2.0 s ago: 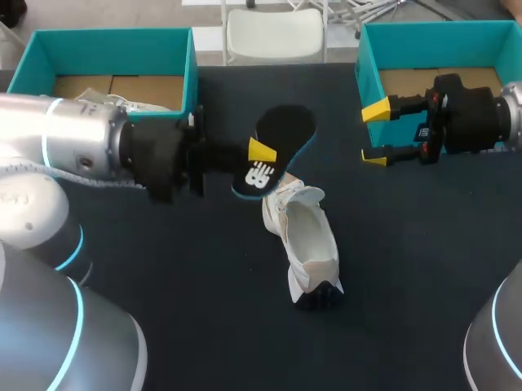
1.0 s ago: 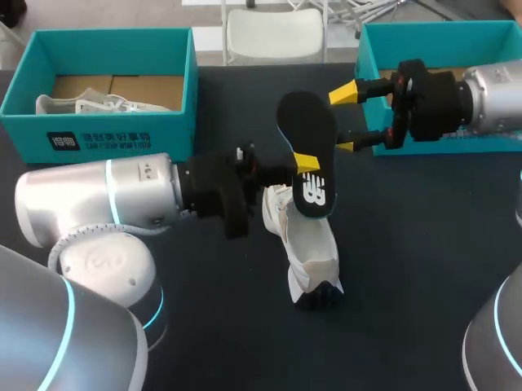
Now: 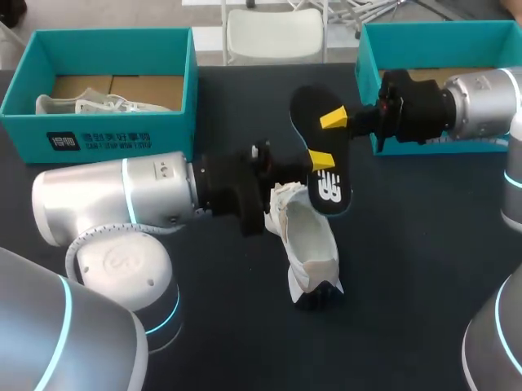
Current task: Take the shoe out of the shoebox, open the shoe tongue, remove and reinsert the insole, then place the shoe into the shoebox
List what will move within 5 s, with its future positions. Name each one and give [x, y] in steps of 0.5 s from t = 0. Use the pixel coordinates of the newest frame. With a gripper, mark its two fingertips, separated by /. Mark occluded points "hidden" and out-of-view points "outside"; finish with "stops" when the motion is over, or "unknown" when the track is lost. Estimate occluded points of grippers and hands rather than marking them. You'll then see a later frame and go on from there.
black insole with white logo: [323, 148] [326, 148] [327, 150] [326, 155] [324, 156] [323, 156] [322, 155] [323, 154] [323, 154] [326, 155] [333, 156]
robot's left gripper: [332, 166]/[332, 168] [326, 148]/[325, 162] [293, 126]/[284, 165] [285, 124]/[265, 162] [303, 95]/[275, 140] [325, 99]/[281, 134] [330, 110]/[280, 134] [336, 116]/[285, 129] [354, 109]/[302, 122] [350, 103]/[297, 118] [322, 101]/[272, 123]
robot's right gripper: [321, 128]/[321, 133] [323, 131]/[323, 133] [326, 132]/[326, 134] [323, 136]/[323, 138] [321, 139]/[321, 141] [318, 139]/[318, 140] [318, 138]/[318, 140] [319, 137]/[319, 138] [318, 136]/[318, 138] [322, 136]/[322, 138] [329, 137]/[329, 139]

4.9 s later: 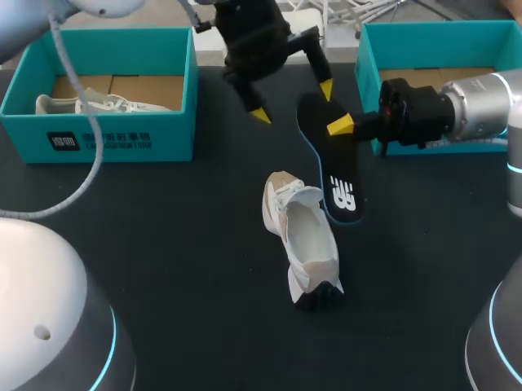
black insole with white logo: [332, 156] [335, 156] [333, 157] [330, 159] [328, 160] [323, 160] [320, 162] [319, 165] [317, 165] [300, 158] [293, 156]
robot's left gripper: [325, 101]/[274, 122] [323, 98]/[275, 125] [316, 99]/[278, 133] [307, 101]/[285, 140] [301, 102]/[290, 142] [312, 109]/[306, 144] [321, 122]/[319, 138] [327, 131]/[327, 138] [325, 132]/[325, 134] [311, 131]/[311, 134] [304, 132]/[304, 135]
robot's right gripper: [328, 136]/[328, 138] [331, 136]/[331, 138] [331, 137]/[330, 139] [327, 140]/[327, 141] [325, 141]/[325, 142] [320, 140]/[320, 142] [318, 143]/[317, 145] [317, 145]/[317, 147] [323, 143]/[322, 157] [345, 134]/[348, 151] [344, 143]/[351, 142]

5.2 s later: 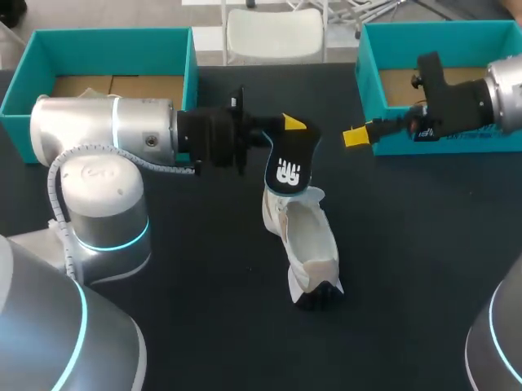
black insole with white logo: [292, 156] [292, 156] [292, 156] [286, 201] [280, 234] [284, 247] [291, 255] [299, 262] [306, 264] [313, 262] [313, 255]
robot's left gripper: [304, 132]/[304, 135] [304, 132]/[304, 135] [305, 133]/[305, 137] [302, 177]/[302, 180] [293, 219]/[293, 223] [298, 225]/[298, 228] [304, 237]/[304, 241] [309, 240]/[309, 244] [315, 243]/[315, 246] [322, 247]/[322, 250] [321, 241]/[322, 244]
robot's right gripper: [344, 145]/[352, 139] [333, 171]/[342, 142] [334, 175]/[341, 137] [352, 205]/[353, 164] [349, 238]/[349, 195] [349, 241]/[350, 199] [358, 249]/[354, 205] [353, 253]/[343, 210] [348, 255]/[338, 213] stops

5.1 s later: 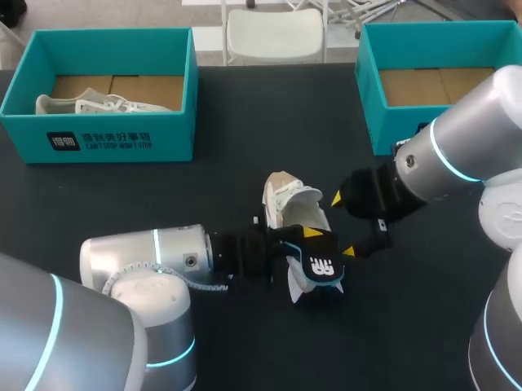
black insole with white logo: [313, 253] [315, 243] [313, 236] [313, 238] [313, 240] [312, 236] [311, 230] [308, 228] stops
robot's left gripper: [321, 239]/[321, 242] [321, 231]/[321, 235] [323, 222]/[324, 237] [318, 231]/[320, 245] [317, 245]/[317, 248] [313, 239]/[314, 242] [315, 228]/[316, 243] [313, 240]/[314, 244] [309, 238]/[309, 240] [312, 224]/[313, 244] [311, 239]/[312, 249]

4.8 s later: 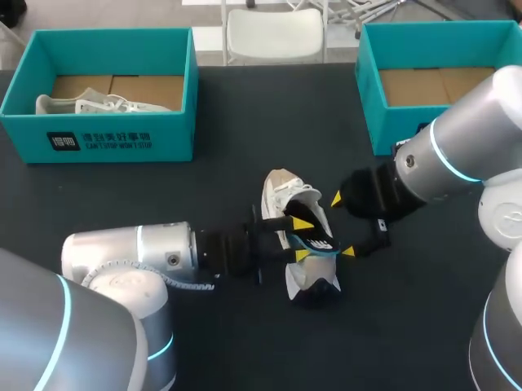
robot's left gripper: [312, 230]/[314, 250] [310, 248]/[310, 250] [308, 234]/[309, 243] [310, 233]/[311, 252] [305, 245]/[305, 247] [305, 222]/[307, 251] [293, 204]/[292, 253] [311, 181]/[294, 228] [317, 184]/[285, 223] [320, 187]/[282, 219] [315, 190]/[276, 211]
robot's right gripper: [346, 254]/[337, 212] [346, 254]/[337, 212] [346, 254]/[337, 212] [346, 254]/[337, 212] [346, 254]/[337, 212] [346, 254]/[337, 212] [346, 254]/[337, 212] [346, 254]/[337, 212] [357, 245]/[347, 203] [403, 219]/[385, 179] [420, 197]/[401, 156]

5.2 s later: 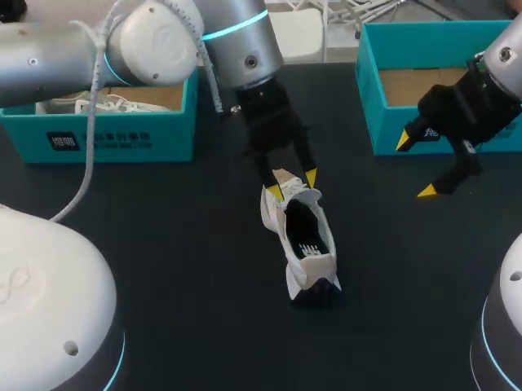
robot's left gripper: [310, 191]/[282, 203] [295, 192]/[294, 193] [297, 218]/[296, 218] [309, 240]/[308, 240] [309, 250]/[308, 250] [315, 254]/[314, 254] [314, 266]/[313, 266] [309, 243]/[308, 243] [312, 230]/[294, 235] [321, 228]/[279, 239] [325, 216]/[283, 229]

